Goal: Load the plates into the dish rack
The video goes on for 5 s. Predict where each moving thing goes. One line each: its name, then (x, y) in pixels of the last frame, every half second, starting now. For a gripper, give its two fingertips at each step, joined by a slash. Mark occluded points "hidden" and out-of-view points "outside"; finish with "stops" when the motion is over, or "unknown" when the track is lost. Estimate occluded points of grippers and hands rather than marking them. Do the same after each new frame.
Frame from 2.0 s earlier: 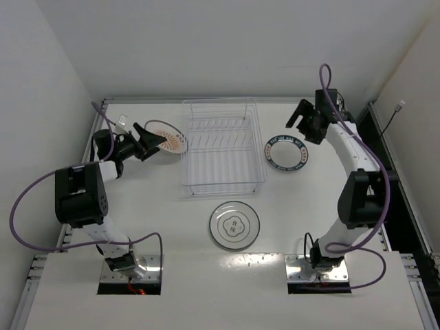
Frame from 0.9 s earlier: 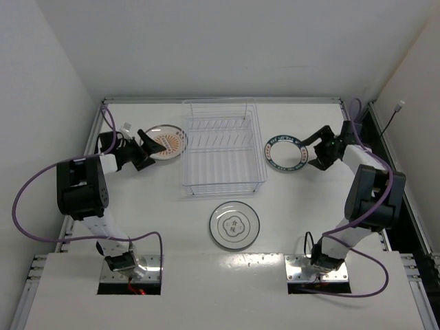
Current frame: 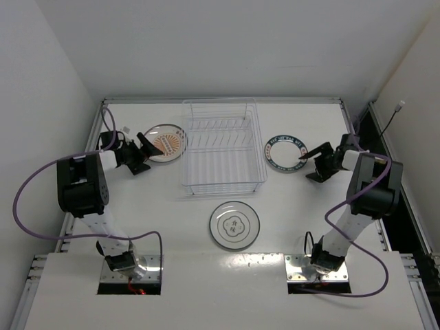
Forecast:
green-rimmed plate: (286, 153) (283, 149) (288, 143) (277, 110) (256, 123) (250, 124) stops
robot's left gripper: (150, 166)/(162, 153) (139, 170)/(154, 156) (133, 172)/(149, 158) (131, 172)/(147, 158) (132, 171)/(148, 157) (133, 171)/(149, 157) (140, 165)/(154, 152) (148, 162)/(159, 150) (144, 161)/(150, 152) (147, 156)/(151, 150) (149, 155)/(149, 155)
robot's right gripper: (300, 159)/(306, 173) (293, 163)/(293, 164) (298, 153)/(298, 153) (290, 117)/(290, 117) (269, 125)/(269, 125) (258, 119)/(258, 119) (249, 120)/(257, 120) (256, 97)/(269, 99) (255, 101)/(267, 102) (261, 99)/(274, 101) (266, 97)/(279, 99)

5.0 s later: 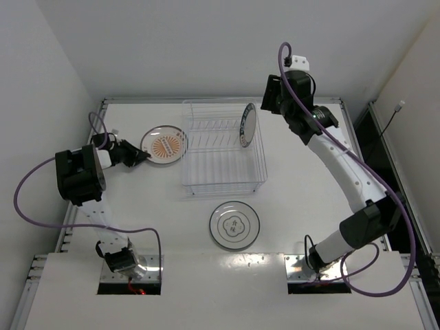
orange sunburst plate: (164, 144) (147, 125) (164, 122) (183, 127) (192, 128) (214, 126) (242, 115) (245, 114) (241, 120) stops
robot's left gripper: (150, 155)/(150, 155) (131, 134)/(131, 134) (148, 139)/(148, 139) (171, 142)/(171, 142) (175, 138)/(175, 138) (176, 139)/(176, 134) (175, 141)/(178, 134) (171, 141)/(178, 134) (171, 142)/(178, 135) (171, 141)/(178, 134) (168, 140)/(176, 133)
robot's right gripper: (266, 97)/(278, 99) (258, 100)/(270, 102) (231, 121)/(238, 123) (215, 126)/(222, 127) (215, 130)/(216, 130) (233, 130)/(233, 130) (264, 111)/(264, 111) (259, 113)/(259, 113) (251, 115)/(251, 115) (243, 122)/(245, 122) (256, 123)/(271, 123)

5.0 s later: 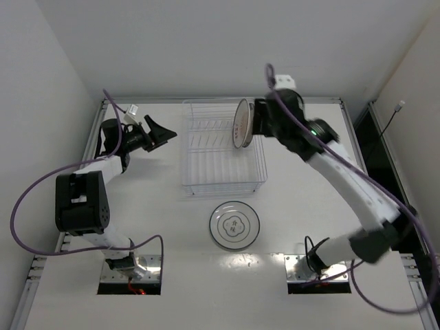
white plate with black characters: (234, 225) (234, 225) (234, 225) (234, 225) (234, 225) (235, 225) (239, 224) (242, 218) (243, 204) (245, 199) (242, 196)
robot's left gripper: (168, 140)/(176, 133) (167, 139)/(176, 133) (161, 148)/(177, 145) (187, 224)/(200, 216) (202, 244)/(217, 232) (212, 232)/(223, 219) (218, 231)/(219, 230) (220, 228)/(220, 228) (221, 212)/(221, 212) (223, 208)/(223, 208) (220, 208)/(220, 208)
robot's right gripper: (256, 123)/(272, 123) (262, 213)/(276, 220) (257, 205)/(271, 213) (260, 202)/(274, 209) (262, 196)/(276, 203) (265, 194)/(280, 200) (268, 192)/(283, 198) (269, 192)/(284, 198) (260, 197)/(272, 201) (259, 201)/(269, 205) (262, 201)/(262, 201)

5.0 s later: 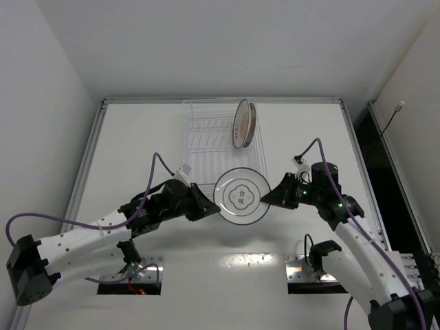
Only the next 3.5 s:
white plate with black characters: (242, 196) (244, 129) (236, 89) hidden hidden (233, 126) stops
robot's left gripper: (219, 208)/(220, 208) (191, 162)/(216, 158) (137, 165)/(165, 160) stops
robot's right gripper: (262, 200)/(262, 200) (270, 129)/(270, 129) (245, 93)/(245, 93) (243, 104)/(243, 104) (240, 117)/(240, 117) (237, 124)/(243, 124) (261, 87)/(289, 93) (269, 103)/(296, 107)

